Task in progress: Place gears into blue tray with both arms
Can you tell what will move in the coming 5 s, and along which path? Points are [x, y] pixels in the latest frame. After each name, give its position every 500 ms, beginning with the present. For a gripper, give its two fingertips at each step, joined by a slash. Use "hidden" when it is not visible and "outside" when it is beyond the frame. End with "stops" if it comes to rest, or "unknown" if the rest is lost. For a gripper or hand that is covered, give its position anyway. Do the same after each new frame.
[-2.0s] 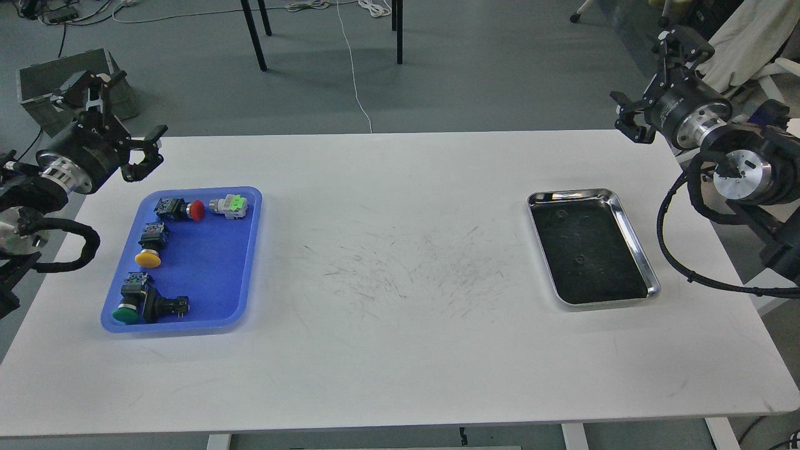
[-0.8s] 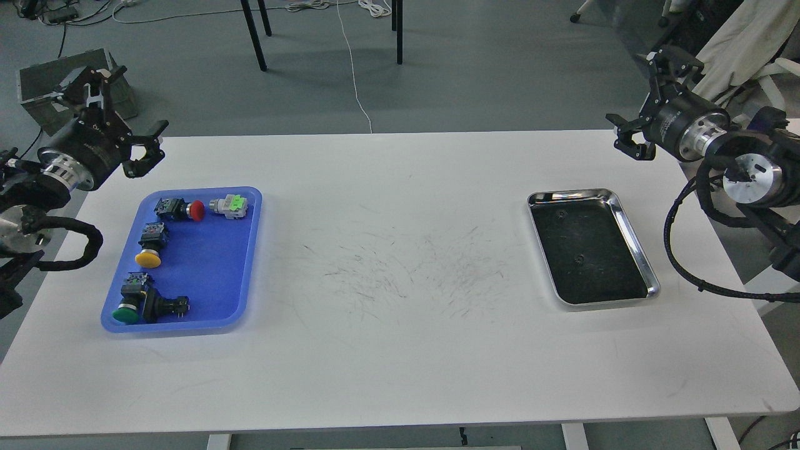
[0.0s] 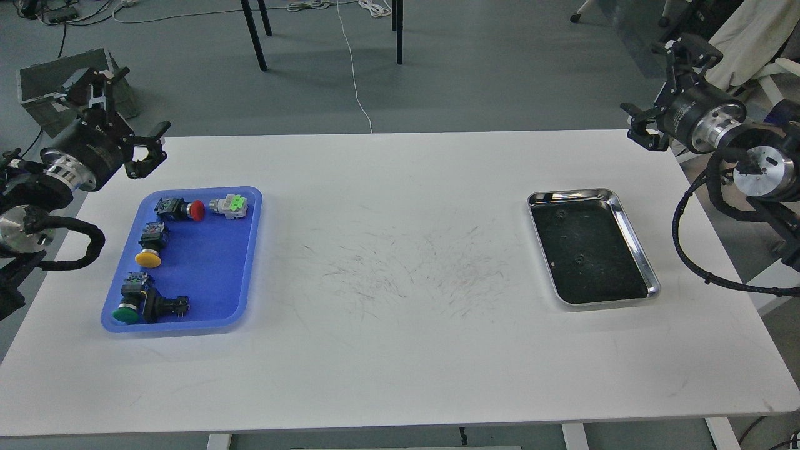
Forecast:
small black gear: [561, 215] [561, 215] [561, 215] [561, 215] [561, 215] [561, 215] [561, 215] [561, 215] [560, 214] [559, 213] [534, 188]
robot's right gripper: [663, 45]/[634, 101] [683, 62]/[678, 117] [653, 83]/[693, 112] [592, 137]/[642, 133] [558, 183]/[599, 175] [557, 208]/[590, 202] [557, 218]/[583, 214] [557, 219]/[580, 215] [564, 222]/[574, 220] [568, 221]/[568, 221] [561, 190]/[561, 190]

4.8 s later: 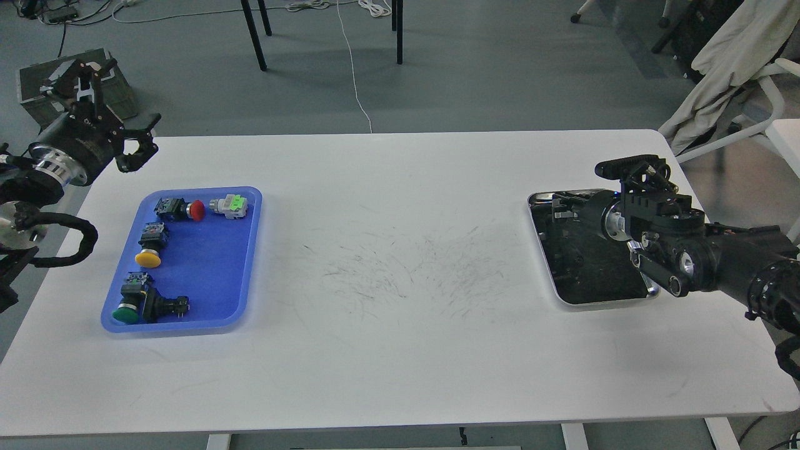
small black gear: [556, 200] [485, 160] [396, 191] [331, 241] [356, 280] [369, 291] [368, 285] [364, 281] [367, 288] [371, 294] [371, 295]
robot's left gripper: [114, 65]/[156, 114] [96, 59]/[141, 109] [73, 54]/[120, 105] [66, 52]/[113, 103] [55, 49]/[104, 101] [48, 47]/[98, 99] [43, 40]/[95, 94] [37, 38]/[89, 92] [30, 35]/[84, 89] [35, 40]/[87, 95] [89, 55]/[121, 114]
robot's right gripper: [563, 204]/[563, 204] [502, 156]/[502, 156] [378, 172]/[378, 172] [336, 242]/[336, 242] [361, 281]/[361, 281] [373, 299]/[373, 299] [376, 286]/[376, 286] [367, 285]/[368, 283] [366, 298]/[380, 275] [361, 216]/[395, 197] [482, 54]/[512, 73]

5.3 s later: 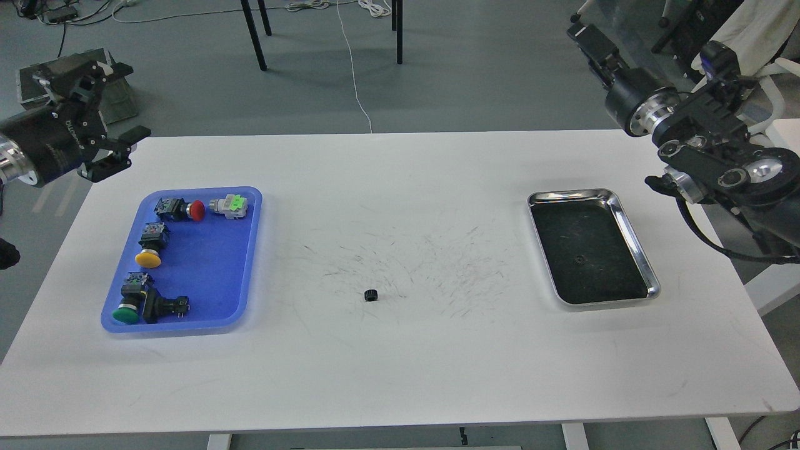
robot's left gripper: [130, 70]/[148, 128] [154, 122]/[141, 171] [234, 138]/[212, 171] [310, 194]/[279, 203] [354, 258]/[321, 243] [368, 274]/[340, 257] [362, 297]/[336, 279] [383, 302]/[358, 280] [401, 300]/[378, 279] [403, 301]/[381, 283] [399, 306]/[387, 295]
robot's right gripper: [578, 31]/[597, 65] [646, 45]/[654, 86] [666, 71]/[666, 115] [663, 80]/[661, 125] [665, 69]/[661, 116] [683, 60]/[675, 108] [708, 67]/[693, 115] [713, 68]/[698, 116] [713, 69]/[699, 117] [712, 71]/[699, 118] [712, 76]/[699, 123]

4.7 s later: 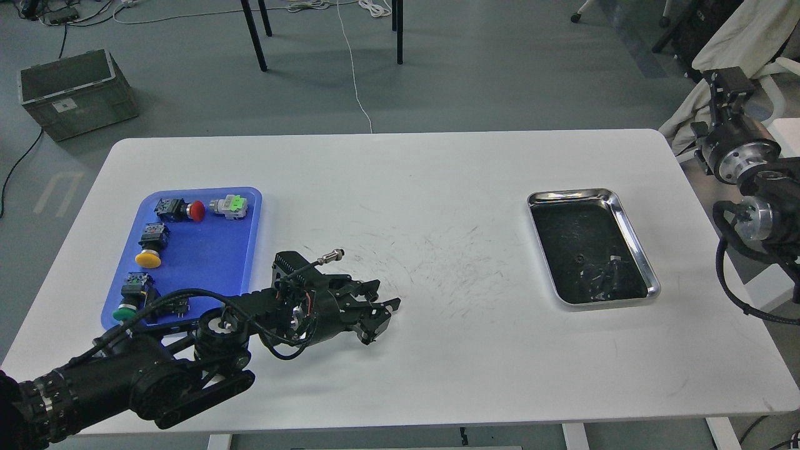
small black gear: [371, 295] [375, 301] [372, 304] [361, 283] [336, 235] [291, 228] [245, 220] [208, 217] [197, 222] [201, 238] [203, 244]
robot's left gripper: [400, 302]/[382, 287] [390, 304]/[385, 299] [379, 313]/[376, 311] [368, 295]/[366, 293] [328, 210]/[326, 209] [223, 185]/[220, 186] [231, 214]/[229, 215] [201, 213]/[199, 215] [203, 217]/[198, 220] [208, 217]/[194, 226] [201, 197]/[181, 210]
robot's right gripper: [713, 74]/[700, 121] [711, 76]/[699, 123] [709, 79]/[698, 126] [708, 83]/[697, 130] [705, 86]/[695, 132] [703, 85]/[693, 131] [703, 87]/[694, 133] [701, 93]/[692, 138] [701, 93]/[692, 139] [700, 93]/[691, 139] [693, 85]/[685, 131]

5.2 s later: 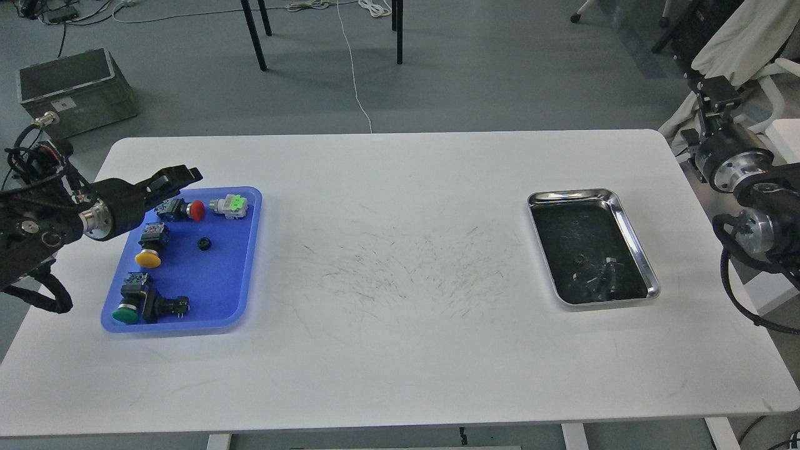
robot's left gripper: [199, 169]/[178, 185] [181, 78]/[168, 110] [168, 38]/[173, 85] [157, 43]/[175, 93] [152, 38]/[176, 87] [140, 35]/[169, 84] [132, 32]/[163, 81] [129, 36]/[160, 84] [124, 34]/[156, 82] stops
robot's right gripper: [698, 83]/[689, 129] [727, 73]/[715, 122] [716, 81]/[719, 126] [674, 138]/[708, 156] [623, 191]/[665, 178] [595, 233]/[627, 211] [570, 258]/[597, 233] [581, 262]/[605, 240] [577, 266]/[600, 245] [582, 268]/[598, 252] [584, 264]/[597, 252]

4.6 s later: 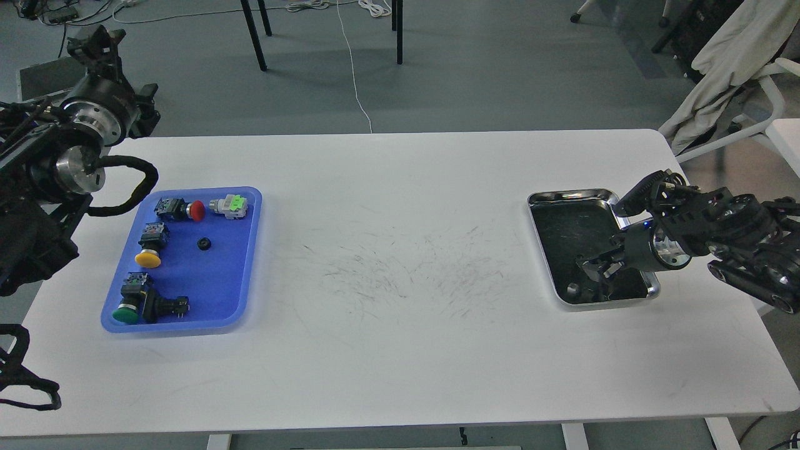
small black gear: [580, 259] [581, 257] [581, 255] [580, 254] [574, 255] [575, 256] [567, 221] [499, 189] [417, 193] [381, 213] [386, 226]
robot's left gripper: [121, 35]/[153, 83] [119, 35]/[151, 83] [119, 34]/[151, 83] [119, 34]/[151, 83] [109, 30]/[142, 79] [105, 31]/[138, 79] [102, 30]/[136, 79] [82, 20]/[119, 71] [94, 30]/[136, 78] [131, 17]/[170, 67] [163, 22]/[196, 74]
robot's right gripper: [584, 267]/[600, 252] [585, 263]/[596, 252] [587, 263]/[595, 255] [583, 255]/[601, 240] [575, 256]/[591, 243] [581, 260]/[583, 258] [572, 216]/[573, 215] [488, 151]/[488, 151] [405, 183]/[405, 182] [373, 222]/[373, 221] [390, 228]/[390, 227]

